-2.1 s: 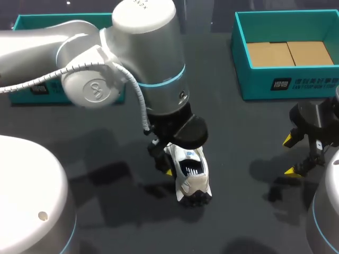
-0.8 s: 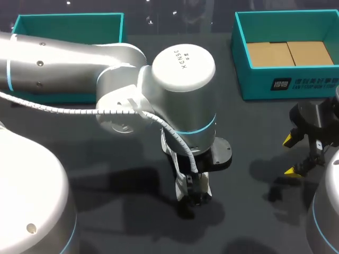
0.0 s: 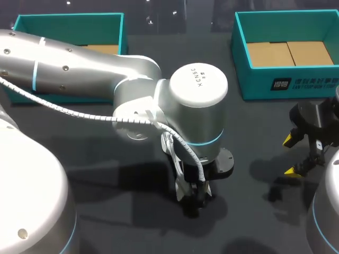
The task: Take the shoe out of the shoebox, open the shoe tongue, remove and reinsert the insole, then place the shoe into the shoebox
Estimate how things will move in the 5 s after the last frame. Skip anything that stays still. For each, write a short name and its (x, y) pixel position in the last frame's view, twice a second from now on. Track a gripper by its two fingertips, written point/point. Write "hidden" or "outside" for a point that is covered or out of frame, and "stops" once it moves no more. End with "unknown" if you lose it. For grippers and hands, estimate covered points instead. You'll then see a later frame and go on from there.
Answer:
beige sneaker: (186, 166) (186, 166) (186, 166) (178, 136) (171, 107) (161, 82) (147, 65) (123, 43) (97, 19) (76, 4) (61, 1)
robot's left gripper: (193, 183)/(198, 207) (193, 190)/(197, 205) (195, 192)/(198, 202) (195, 189)/(196, 194) (185, 152)/(185, 157) (158, 102)/(158, 107) (151, 95)/(151, 100) (131, 76)/(132, 81) (88, 37)/(88, 41) (85, 27)/(85, 30) (55, 16)/(54, 19)

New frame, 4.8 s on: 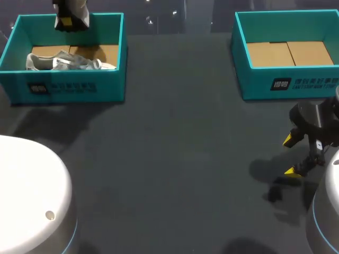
beige sneaker: (69, 1) (49, 1) (43, 1) (46, 1) (50, 1) (54, 5) (58, 14) (62, 22) (68, 33) (74, 36) (77, 40)
robot's left gripper: (67, 21)/(67, 24) (40, 10)/(39, 13) (25, 7)/(22, 9) (25, 6)/(21, 8) (12, 3)/(7, 4) (12, 7)/(6, 7) (16, 13)/(11, 12) (20, 23)/(14, 22) (27, 32)/(22, 31) (35, 35)/(30, 34) (39, 39)/(35, 38)

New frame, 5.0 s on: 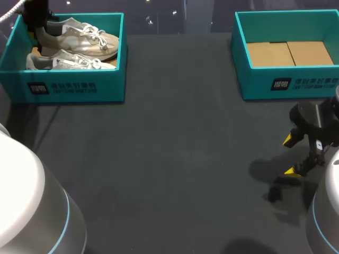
robot's left gripper: (39, 39)/(35, 38) (40, 43)/(36, 42) (43, 45)/(35, 44) (45, 45)/(29, 43) (48, 32)/(23, 31) (37, 24)/(11, 24) (30, 33)/(2, 32) (31, 44)/(2, 42) (35, 55)/(8, 53) (38, 63)/(15, 61) (39, 71)/(18, 69)

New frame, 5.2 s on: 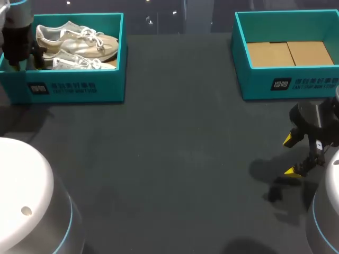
white and navy sneaker: (71, 68) (71, 68) (69, 67) (65, 63) (59, 49) (52, 31) (53, 24) (63, 37) (77, 59) (90, 81) (112, 103)
robot's left gripper: (38, 73)/(20, 71) (37, 75)/(23, 74) (31, 76)/(27, 75) (24, 70)/(19, 69) (18, 57)/(13, 57) (6, 34)/(0, 34) (1, 23)/outside (9, 32)/(3, 31) (3, 43)/outside (24, 75)/(17, 75) (60, 110)/(53, 109)

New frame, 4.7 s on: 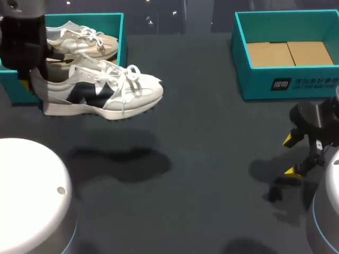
white and navy sneaker: (95, 90) (123, 111) (151, 132) (169, 144) (181, 150) (193, 159) (198, 162) stops
robot's left gripper: (39, 91)/(32, 90) (75, 121)/(68, 121) (106, 139)/(100, 138) (111, 141)/(105, 141) (126, 148)/(120, 147) (144, 154)/(138, 153) (148, 157)/(143, 156) (148, 158)/(143, 157) (157, 155)/(142, 154) (158, 147)/(127, 149) (142, 138)/(110, 146)

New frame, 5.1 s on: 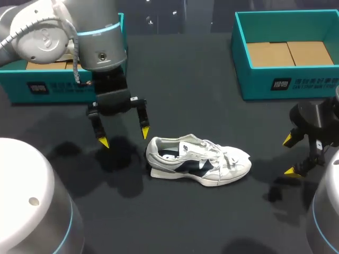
robot's left gripper: (142, 138)/(109, 147) (125, 128)/(96, 144) (117, 135)/(97, 159) (107, 136)/(99, 161) (103, 141)/(96, 167) (105, 143)/(98, 168) (111, 143)/(106, 167) (121, 142)/(117, 166) (133, 143)/(130, 167) (141, 145)/(137, 168) (148, 148)/(145, 172)

